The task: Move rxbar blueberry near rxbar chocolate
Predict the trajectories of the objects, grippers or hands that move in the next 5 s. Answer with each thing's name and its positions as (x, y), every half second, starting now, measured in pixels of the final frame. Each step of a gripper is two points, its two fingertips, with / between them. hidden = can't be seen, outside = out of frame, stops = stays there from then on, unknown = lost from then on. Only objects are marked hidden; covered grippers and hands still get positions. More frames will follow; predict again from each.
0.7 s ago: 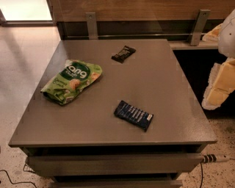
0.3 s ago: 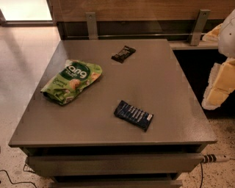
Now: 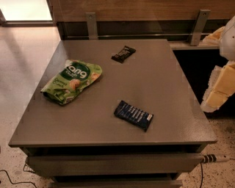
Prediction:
robot gripper: (206, 110)/(203, 41) (198, 117)/(202, 53) (185, 124)/(193, 65) (171, 130)/(184, 74) (163, 135)/(180, 81) (156, 139)/(176, 86) (148, 144)/(166, 91) (137, 148)/(156, 95) (130, 149)/(149, 96) (125, 146)/(145, 96) (121, 139)/(142, 96)

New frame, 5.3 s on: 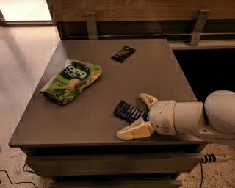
blue rxbar blueberry bar: (134, 116) (134, 116) (134, 114) (135, 110) (136, 100) (136, 72) (135, 47) (137, 38) (145, 41) (147, 44) (146, 46)
robot gripper: (118, 135)/(141, 95) (119, 125)/(136, 98) (122, 117)/(133, 100) (125, 111)/(132, 97) (126, 102)/(132, 89) (126, 74)/(132, 62) (124, 48)/(130, 37) (128, 38)/(133, 29) (136, 40)/(142, 34) (138, 43)/(144, 37) (138, 45)/(144, 39)

